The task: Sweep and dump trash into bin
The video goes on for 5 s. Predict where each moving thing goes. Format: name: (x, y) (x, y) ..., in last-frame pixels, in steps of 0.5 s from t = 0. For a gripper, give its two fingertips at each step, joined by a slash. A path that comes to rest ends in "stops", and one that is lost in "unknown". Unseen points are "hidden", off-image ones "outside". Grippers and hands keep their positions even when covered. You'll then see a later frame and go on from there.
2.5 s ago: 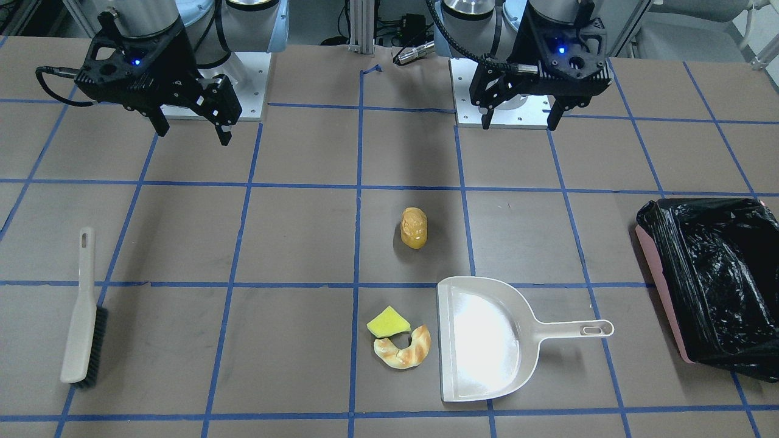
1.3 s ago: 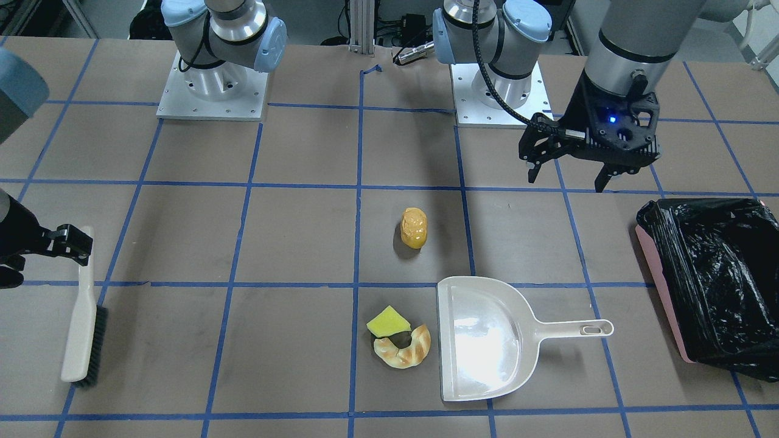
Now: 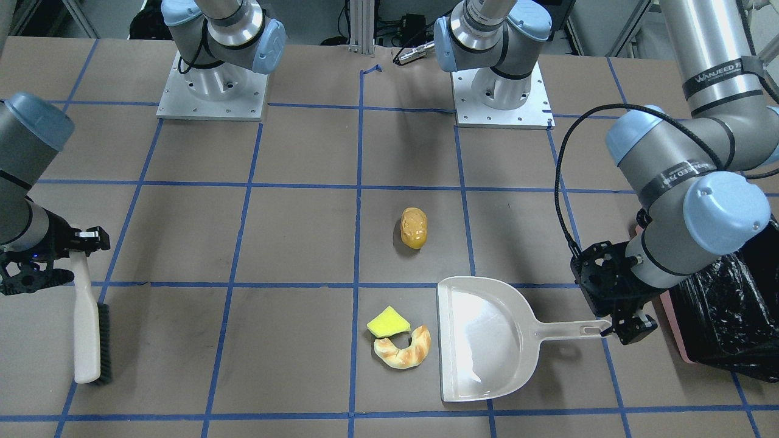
white hand brush with dark bristles: (89, 316) (89, 319) (90, 322) (94, 320) (102, 315) (111, 313) (112, 313) (109, 314) (139, 315) (209, 317) (279, 320)
robot's left gripper: (602, 332)/(577, 284) (599, 350)/(579, 302) (589, 356)/(572, 310) (581, 353)/(567, 314) (576, 350)/(567, 323) (575, 348)/(566, 324) (569, 344)/(563, 327) (564, 344)/(559, 327) stops
robot's right gripper: (91, 252)/(81, 253) (96, 248)/(91, 249) (109, 250)/(104, 250) (114, 240)/(110, 241) (130, 236)/(126, 236) (143, 236)/(115, 238) (141, 239)/(106, 241) (126, 249)/(113, 250) (117, 251)/(103, 252) (195, 246)/(180, 245) (286, 243)/(273, 241)

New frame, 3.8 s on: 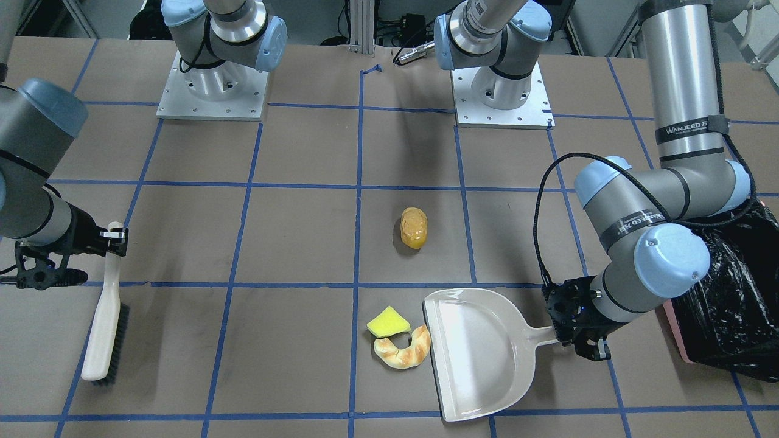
white hand brush with dark bristles: (107, 314) (177, 316) (248, 319) (318, 321) (371, 318) (423, 314) (435, 294) (388, 252) (374, 219) (372, 188) (393, 193)
white dustpan: (489, 350) (489, 350) (488, 350) (487, 349) (486, 347) (485, 345) (491, 339) (509, 326) (508, 293) (500, 253) (498, 243)
orange-yellow potato: (414, 227) (414, 227) (414, 227) (414, 227) (414, 228) (415, 229) (415, 230) (416, 230) (416, 230) (416, 230) (430, 244)
yellow sponge wedge: (388, 322) (388, 322) (388, 322) (388, 322) (422, 321) (459, 319) (488, 313) (506, 300) (505, 270) (496, 233) (495, 224)
curved croissant: (403, 350) (402, 350) (401, 350) (401, 350) (425, 356) (453, 362) (475, 359) (491, 343) (490, 309) (484, 269) (486, 262)
robot's left gripper: (564, 344)/(558, 327) (562, 343)/(557, 326) (562, 343)/(556, 326) (560, 343)/(555, 326) (557, 340)/(552, 323) (557, 338)/(552, 322) (562, 338)/(557, 321) (588, 327)/(582, 311) (585, 278)/(580, 263) (568, 236)/(563, 222) (565, 230)/(560, 216)
robot's right gripper: (122, 250)/(108, 251) (151, 250)/(136, 250) (246, 241)/(232, 239) (331, 259)/(319, 256) (391, 263)/(379, 262) (434, 253)/(422, 252) (459, 241)/(446, 240) (405, 193)/(392, 191) (381, 143)/(368, 139) (400, 133)/(390, 128) (419, 145)/(409, 140)

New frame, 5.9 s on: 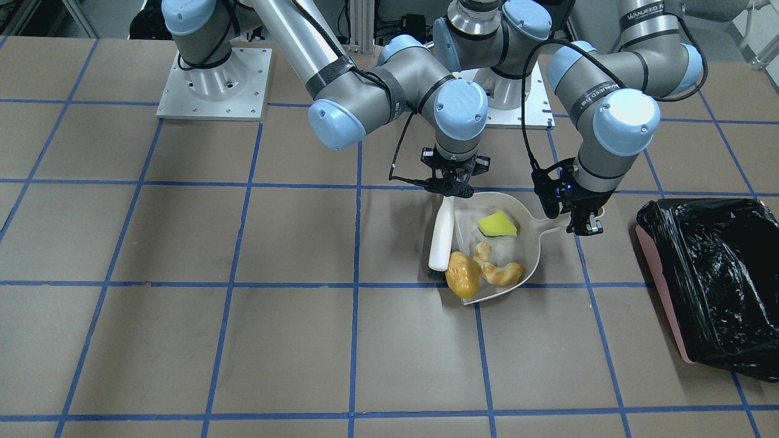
white hand brush with dark bristles: (444, 219) (458, 228) (446, 224) (419, 247) (407, 271) (429, 282) (452, 292) (462, 287) (462, 270) (440, 260) (372, 265)
white dustpan: (498, 243) (516, 257) (517, 260) (517, 264) (518, 269) (521, 278) (525, 286) (525, 290) (524, 291) (524, 293) (526, 298)
orange-yellow potato: (461, 275) (471, 304) (468, 326) (467, 331) (471, 327) (480, 317) (489, 307) (494, 299) (497, 292) (500, 287) (503, 287)
yellow sponge wedge: (497, 224) (512, 236) (512, 239) (511, 244) (512, 250) (514, 257) (516, 264) (517, 267) (517, 265) (519, 265) (523, 268)
curved croissant: (497, 268) (514, 281) (514, 284) (514, 289) (515, 295) (517, 304) (520, 313) (521, 316) (522, 315) (524, 315) (531, 318)
robot's left gripper: (568, 231)/(563, 217) (586, 238)/(579, 225) (586, 241)/(579, 228) (582, 243)/(576, 230) (589, 255)/(582, 240) (592, 265)/(584, 251) (593, 269)/(585, 255) (593, 270)/(585, 256) (593, 270)/(585, 255) (585, 272)/(577, 258) (582, 275)/(574, 261)
robot's right gripper: (457, 174)/(446, 172) (466, 180)/(454, 180) (457, 176)/(446, 175) (420, 176)/(409, 175) (393, 228)/(380, 229) (395, 262)/(383, 265) (422, 252)/(411, 256) (459, 225)/(447, 227) (462, 209)/(450, 210) (445, 193)/(433, 194) (420, 192)/(408, 193)

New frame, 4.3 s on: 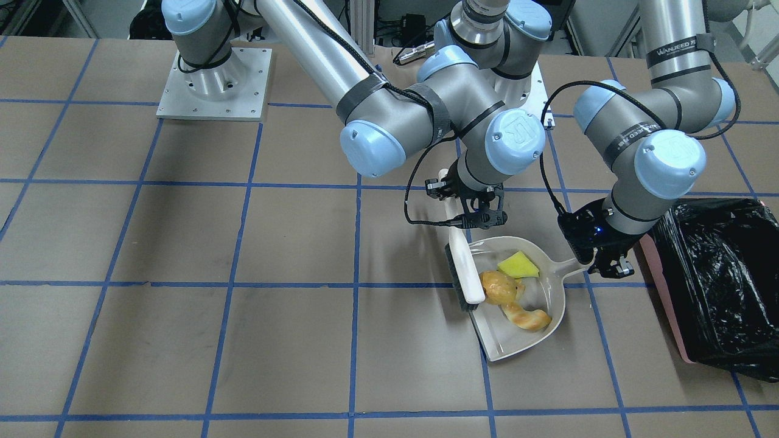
white hand brush with dark bristles: (463, 258) (394, 263) (325, 269) (235, 287) (138, 309) (90, 320) (88, 319) (85, 319) (85, 319) (89, 318) (92, 318)
white dustpan: (523, 292) (526, 296) (528, 301) (596, 288) (685, 269) (733, 251) (744, 234) (754, 216) (756, 213) (747, 228) (738, 242)
orange-yellow potato: (499, 287) (502, 287) (504, 287) (573, 275) (662, 259) (702, 252) (696, 252) (691, 253) (688, 253) hidden hidden
yellow sponge wedge: (517, 264) (522, 267) (526, 269) (589, 255) (671, 235) (716, 224) (728, 221) (740, 218) (746, 217) hidden hidden
curved croissant: (522, 314) (529, 317) (535, 320) (609, 305) (704, 283) (750, 271) (749, 269) (749, 267) (741, 269) (724, 279) (707, 288)
robot's left gripper: (589, 271)/(581, 257) (583, 274)/(575, 260) (591, 276)/(582, 262) (635, 265)/(622, 252) (728, 226)/(712, 214) outside outside outside outside outside outside
robot's right gripper: (452, 196)/(440, 197) (431, 192)/(419, 192) (357, 190)/(342, 190) (231, 196)/(216, 194) (141, 229)/(127, 227) (106, 257)/(92, 257) (104, 255)/(89, 255) (103, 254)/(89, 254) (106, 253)/(93, 253) (108, 253)/(94, 253) (115, 255)/(88, 254)

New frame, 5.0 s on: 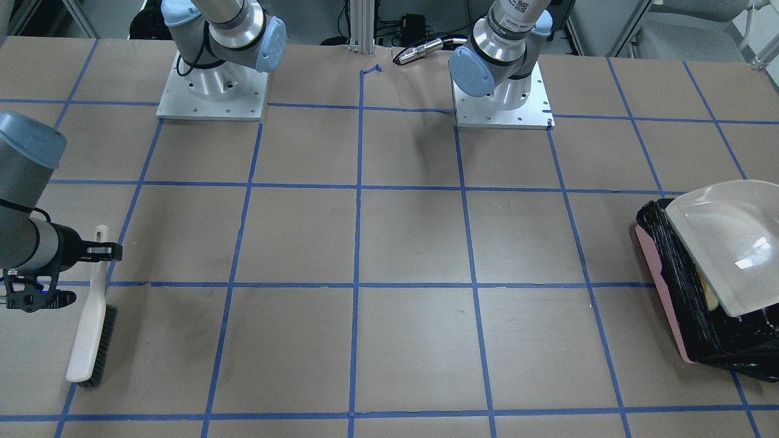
white dustpan: (738, 243) (651, 278) (564, 312) (515, 332) (506, 335) (500, 338) stops
robot's left gripper: outside (775, 266)/(762, 249) (644, 308)/(634, 290) (589, 332)/(584, 314) (578, 343)/(574, 325) (575, 346)/(572, 328) (578, 350)/(567, 306) (581, 335)/(554, 287) (583, 291)/(544, 247) (590, 243)/(541, 210) (595, 194)/(541, 171)
robot's right gripper: (116, 255)/(88, 254) (110, 258)/(63, 257) (80, 204)/(18, 200) (129, 148)/(66, 141) (210, 129)/(145, 123) (212, 128)/(146, 123) (207, 120)/(140, 114) stops

